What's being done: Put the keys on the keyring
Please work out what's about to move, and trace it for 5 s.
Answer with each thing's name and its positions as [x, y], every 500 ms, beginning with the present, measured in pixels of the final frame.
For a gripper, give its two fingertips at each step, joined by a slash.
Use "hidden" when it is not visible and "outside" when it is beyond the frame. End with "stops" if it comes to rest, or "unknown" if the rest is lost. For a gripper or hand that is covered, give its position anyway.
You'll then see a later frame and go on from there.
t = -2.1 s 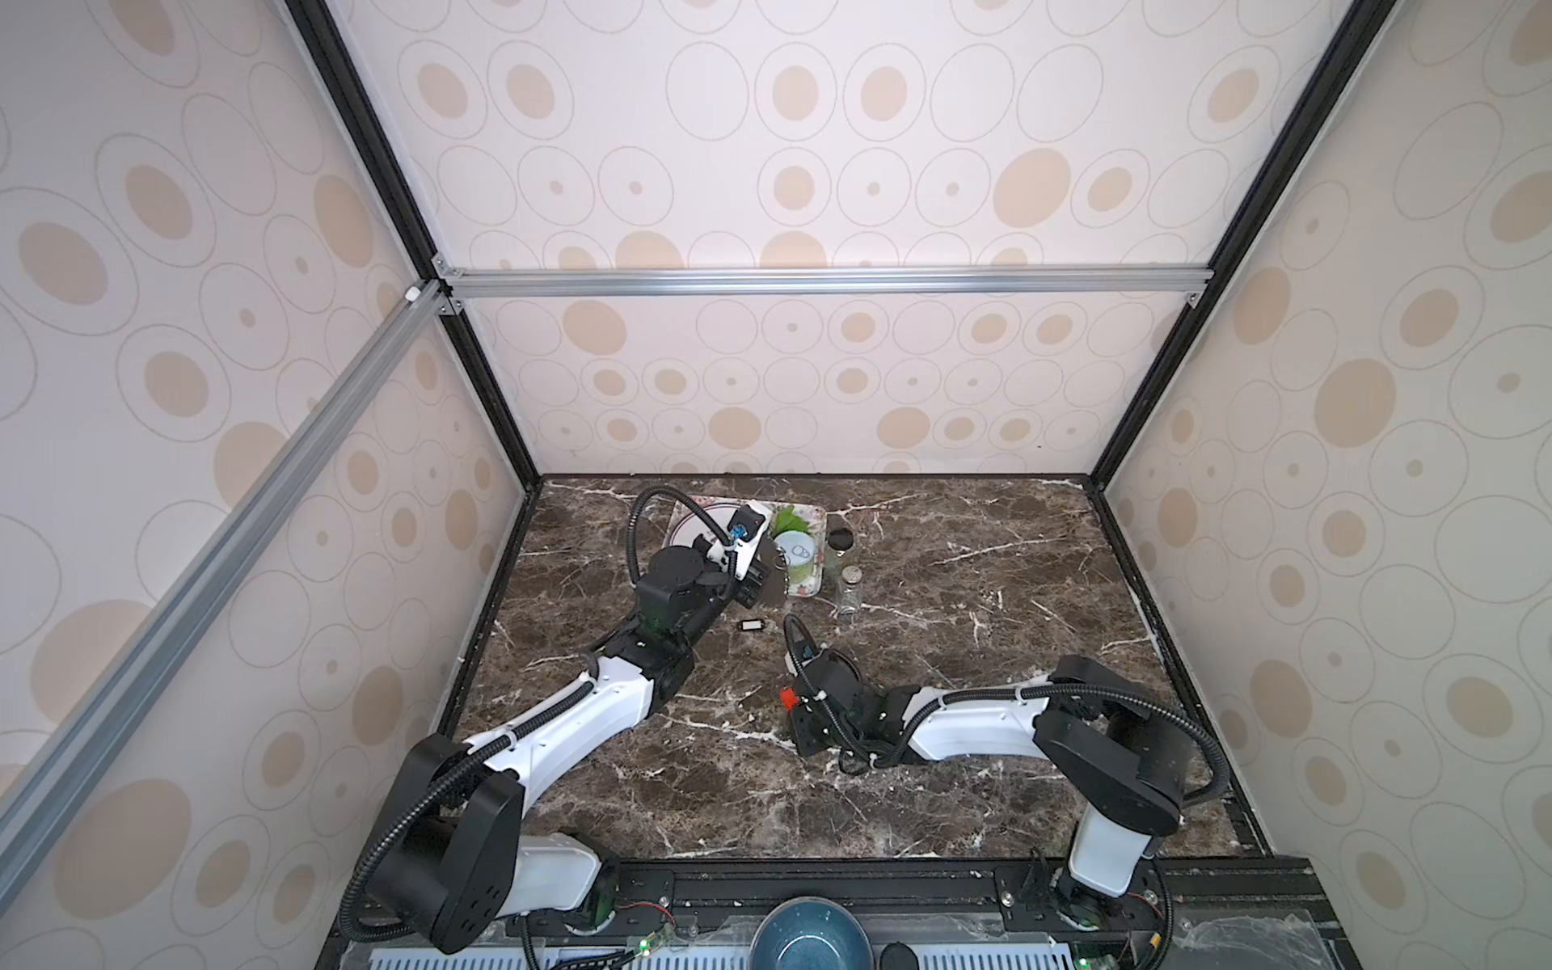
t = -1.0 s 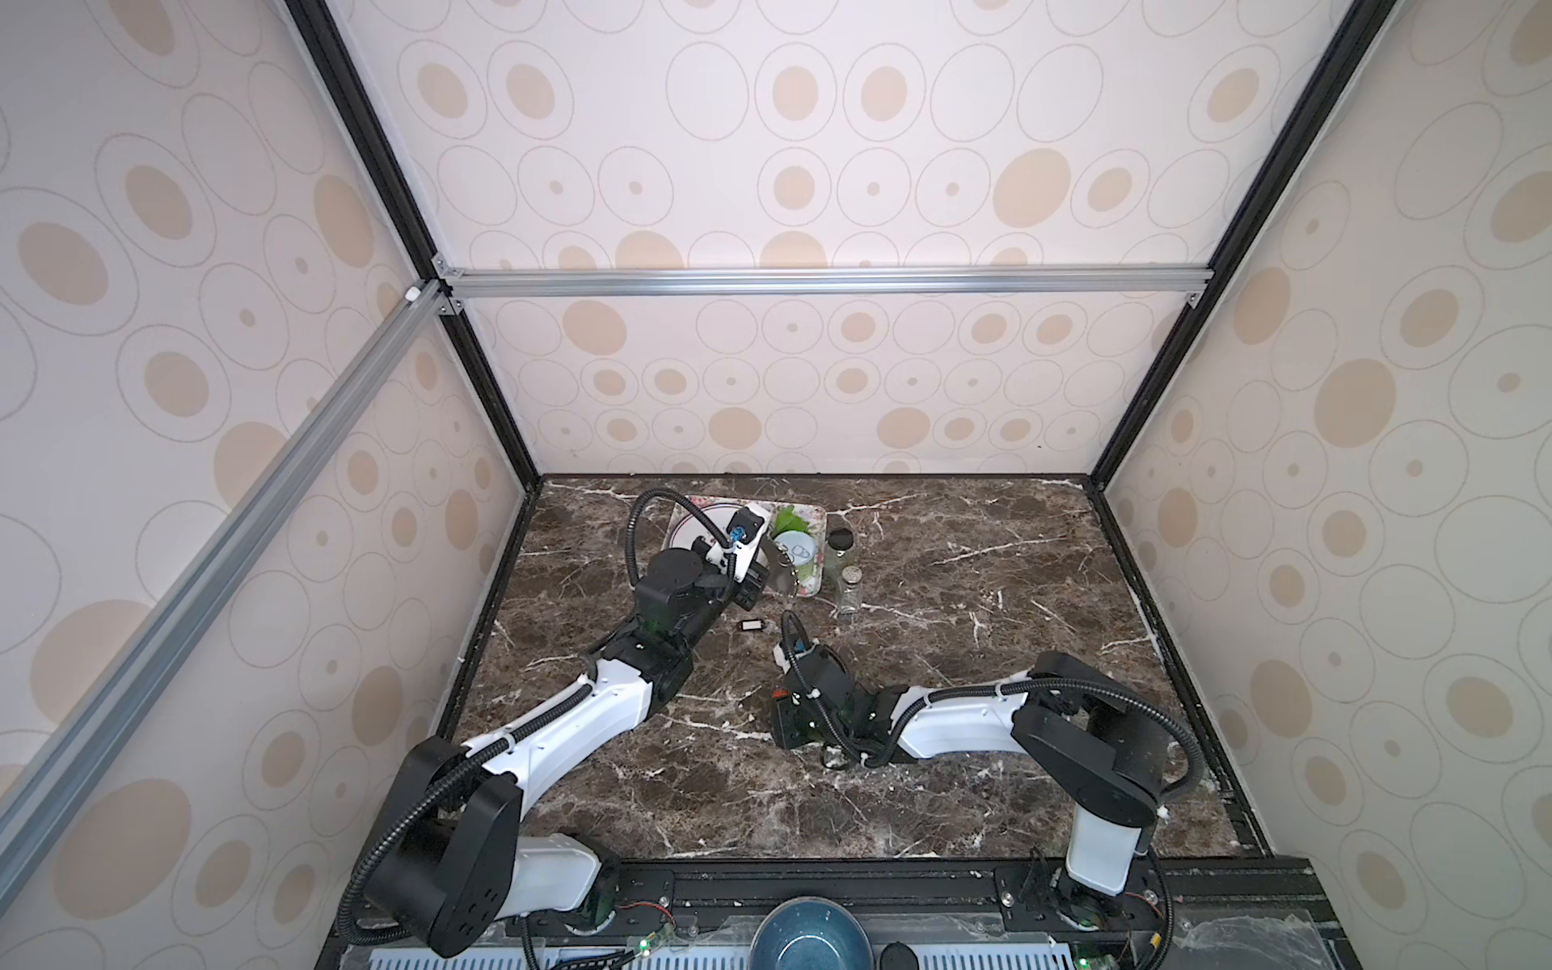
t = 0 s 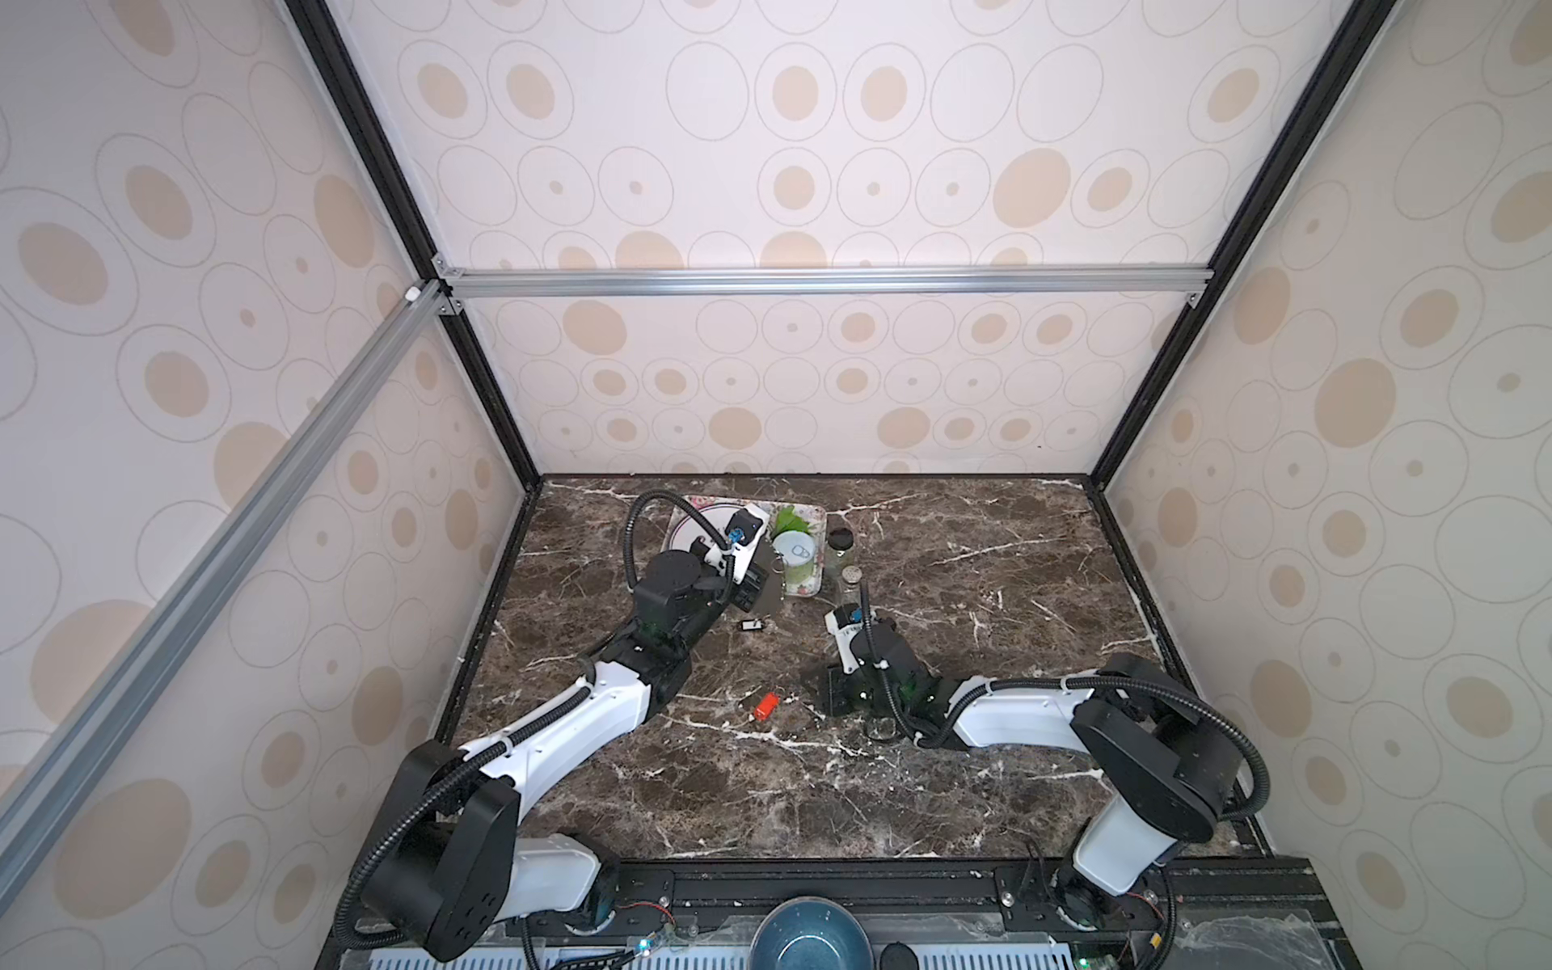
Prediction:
robot's right gripper: [801, 680]/[819, 676] [778, 687]/[795, 684] [764, 692]/[780, 687] [757, 694]/[773, 686] [757, 703]/[770, 694] [766, 713]/[777, 703] [769, 719]/[778, 711] [775, 721]/[780, 717] [781, 721]/[782, 721] [802, 701]/[802, 701] [893, 637]/[893, 637]

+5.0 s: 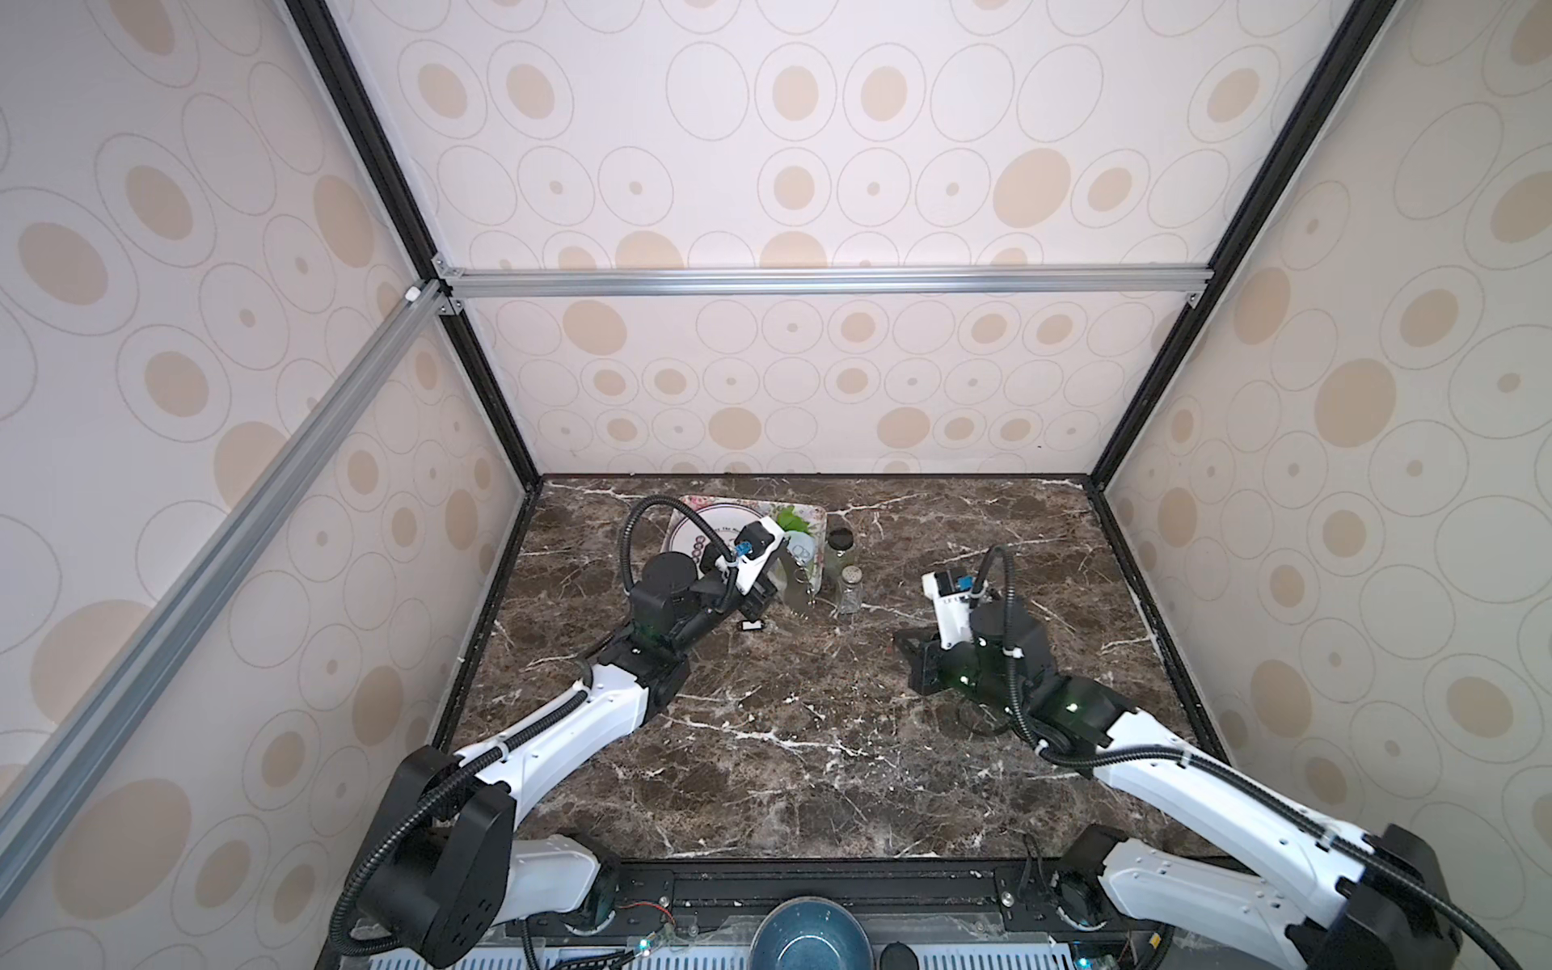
robot's left gripper: [788, 543]/[788, 543] [844, 584]/[844, 584] [854, 597]/[854, 597] [862, 608]/[862, 608] [875, 622]/[875, 622] [884, 630]/[884, 630] [896, 627]/[896, 627] [896, 631]/[896, 631] stops
robot's right gripper: [893, 637]/[893, 637] [930, 628]/[930, 628] [918, 636]/[918, 636] [899, 646]/[899, 646] stops

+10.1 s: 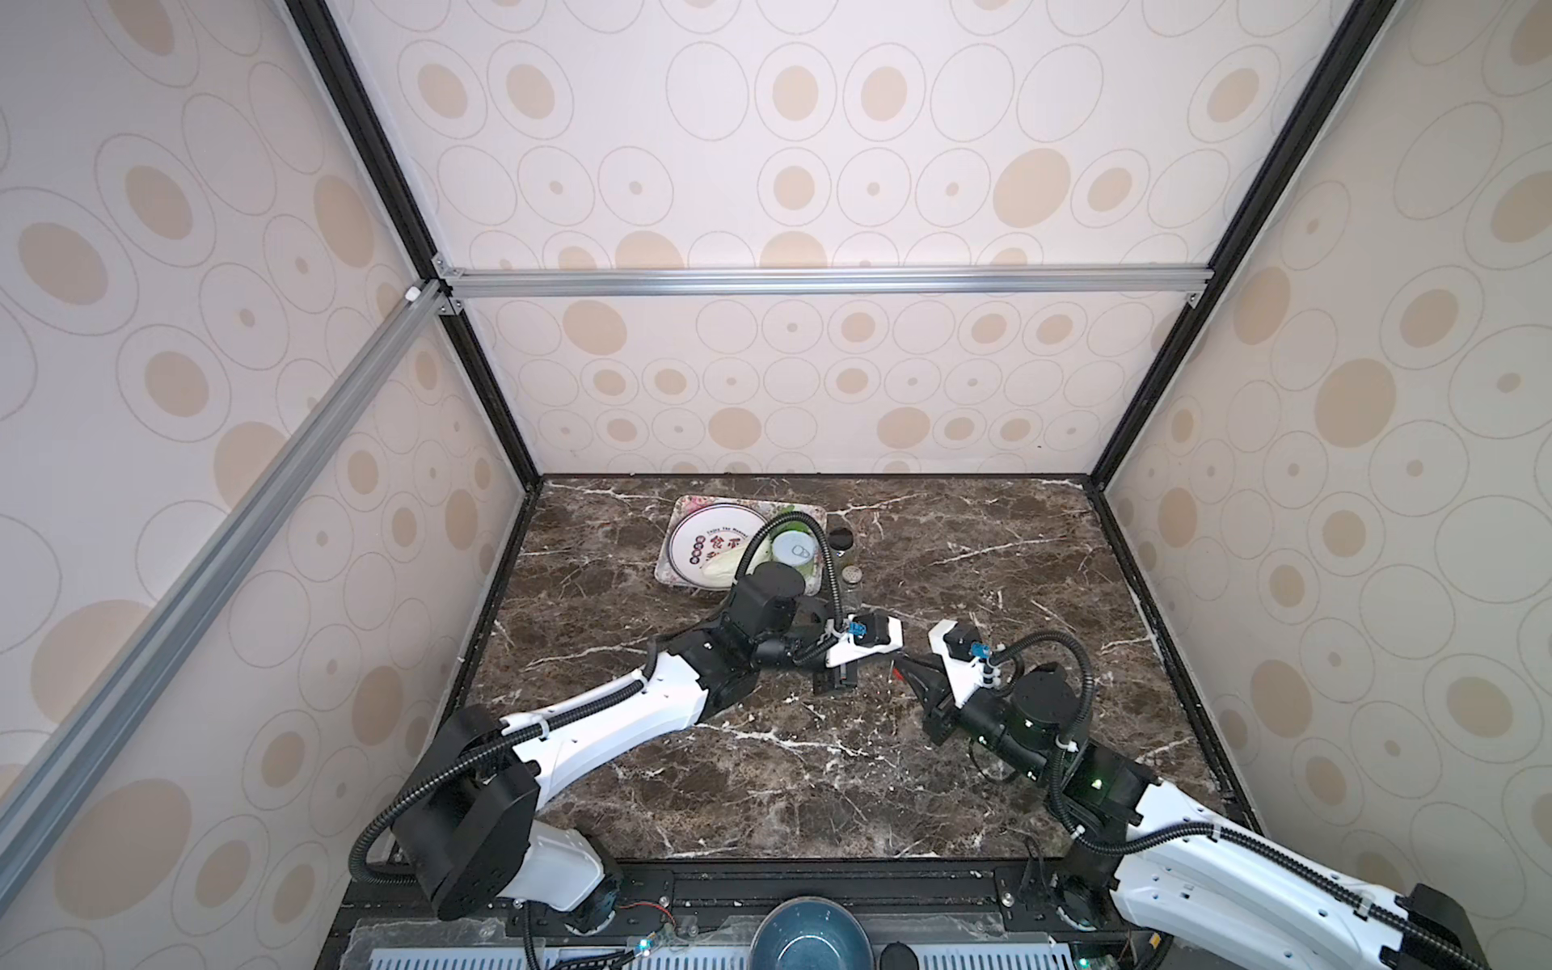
robot's right gripper: [896, 659]/[898, 657] [895, 655]/[895, 654] [883, 651]/[883, 650] [895, 652]/[896, 652] [914, 653]/[915, 652] [924, 646]/[925, 646] [925, 645]/[926, 645] [923, 646]/[923, 646] stops

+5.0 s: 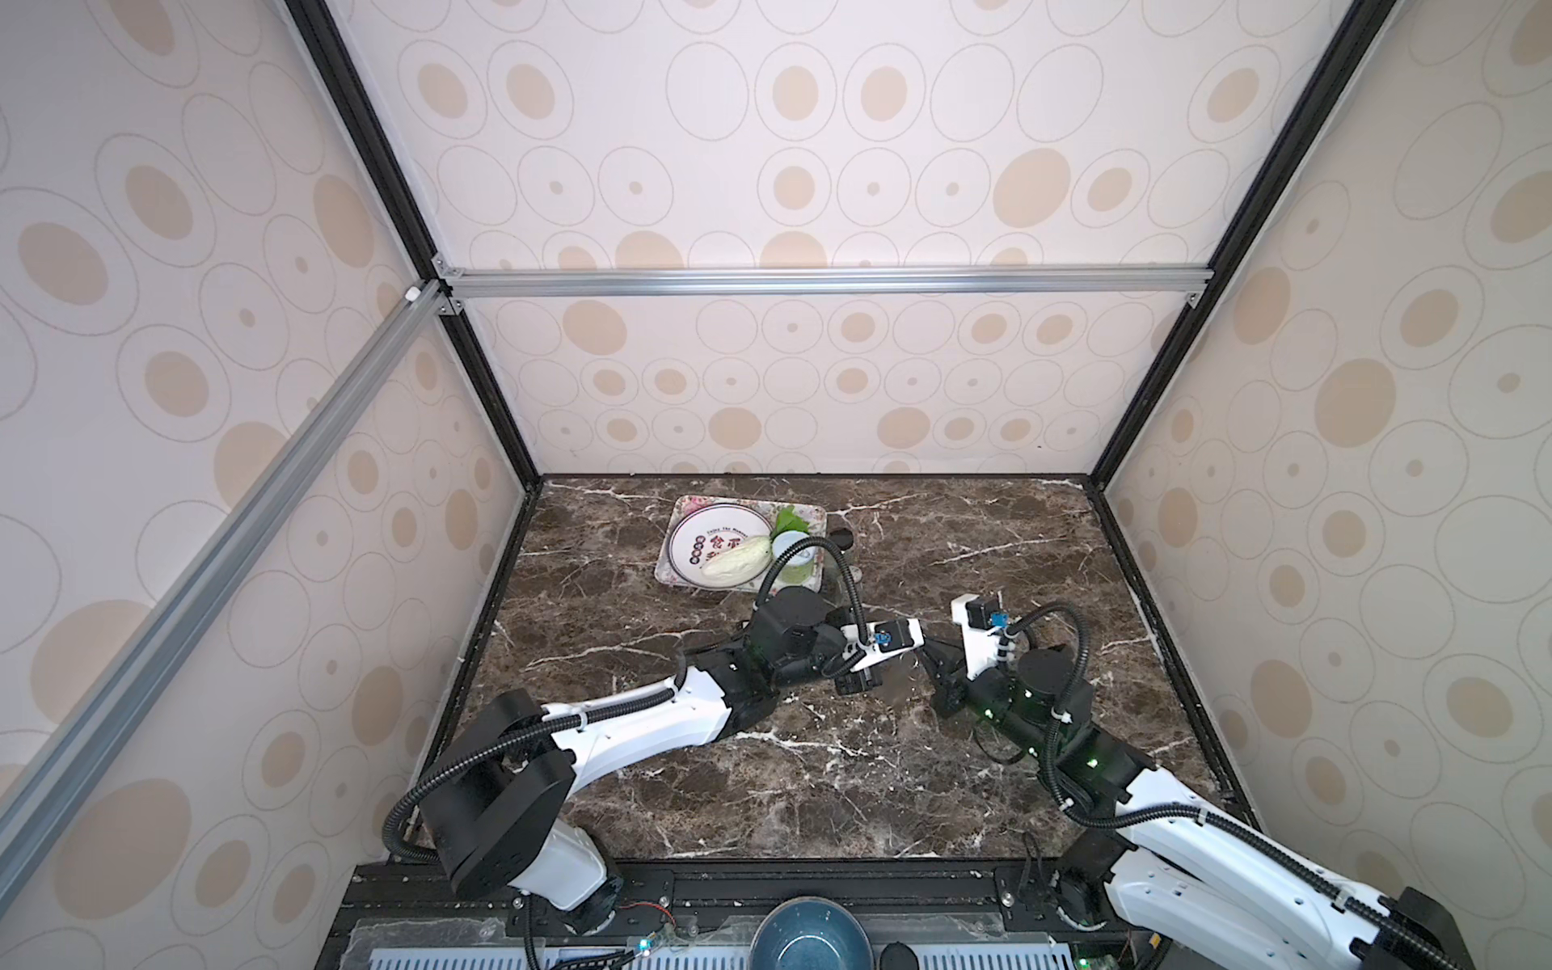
robot's left gripper: [911, 641]/[911, 641] [911, 630]/[914, 641] [887, 596]/[901, 624] [918, 614]/[925, 635] [914, 627]/[921, 652] [920, 635]/[923, 648] [923, 642]/[923, 642] [911, 639]/[911, 640] [906, 639]/[906, 639] [904, 628]/[911, 648] [874, 598]/[888, 623]

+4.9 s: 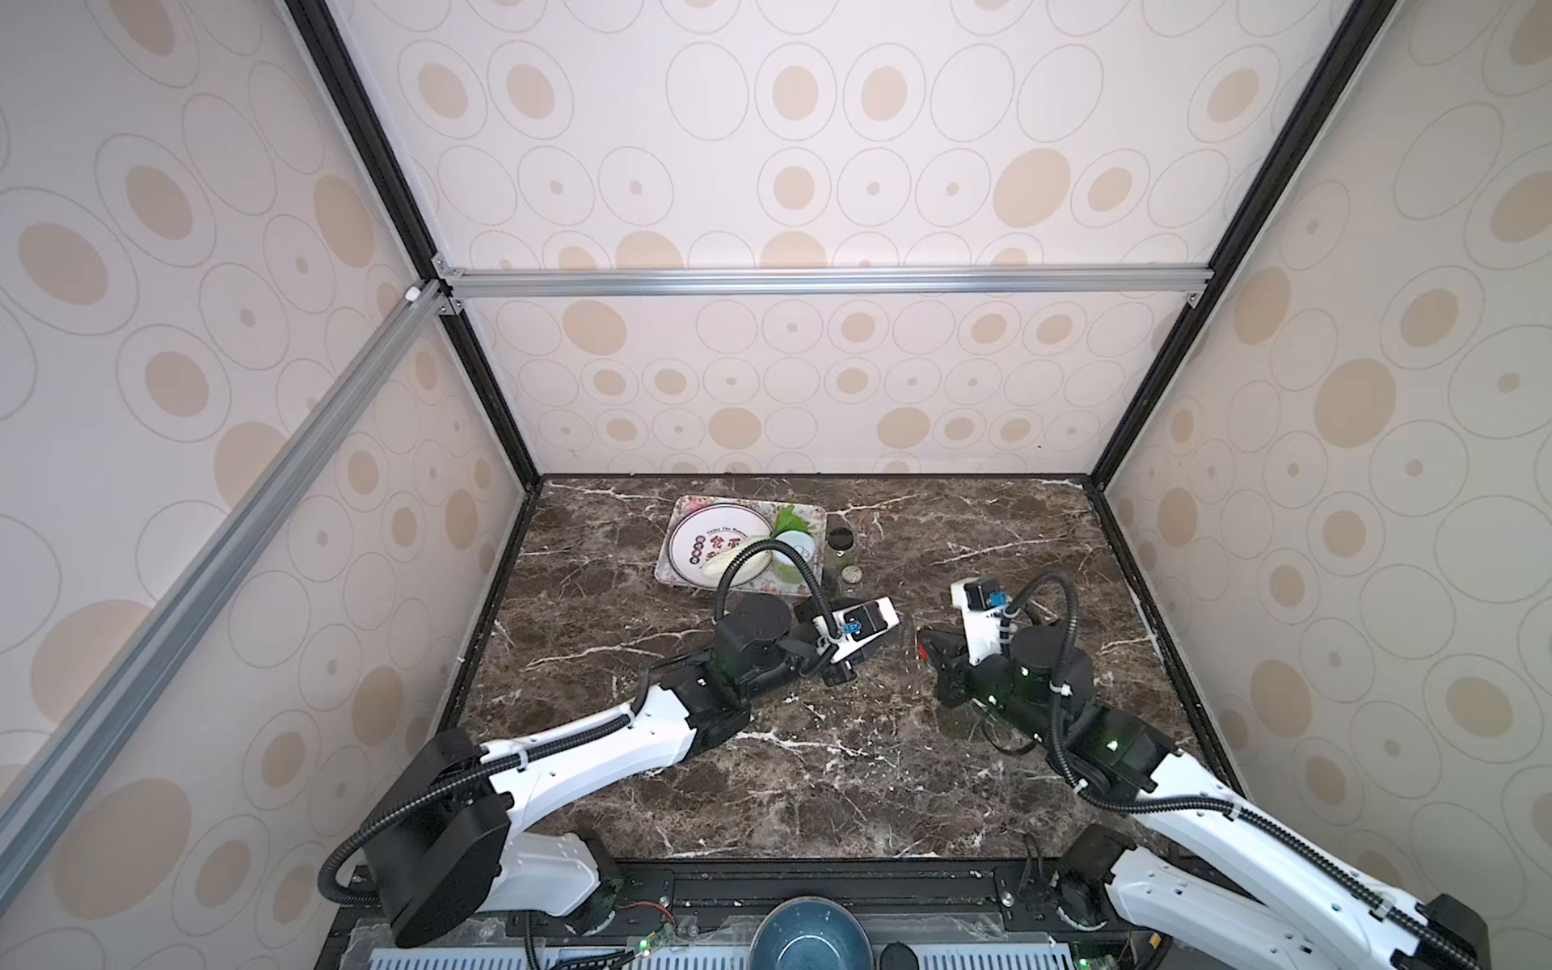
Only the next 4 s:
key with red tag: [922, 650] hidden hidden hidden hidden hidden [881, 677] stops
robot's left gripper: [888, 605]/[898, 627] [835, 618]/[850, 639] [832, 636]/[848, 655] [855, 649]/[868, 669] [868, 655]/[876, 669] [873, 662]/[873, 662] [866, 660]/[866, 660] stops
robot's right gripper: [921, 632]/[921, 632] [896, 636]/[897, 635] [887, 655]/[887, 655] stops

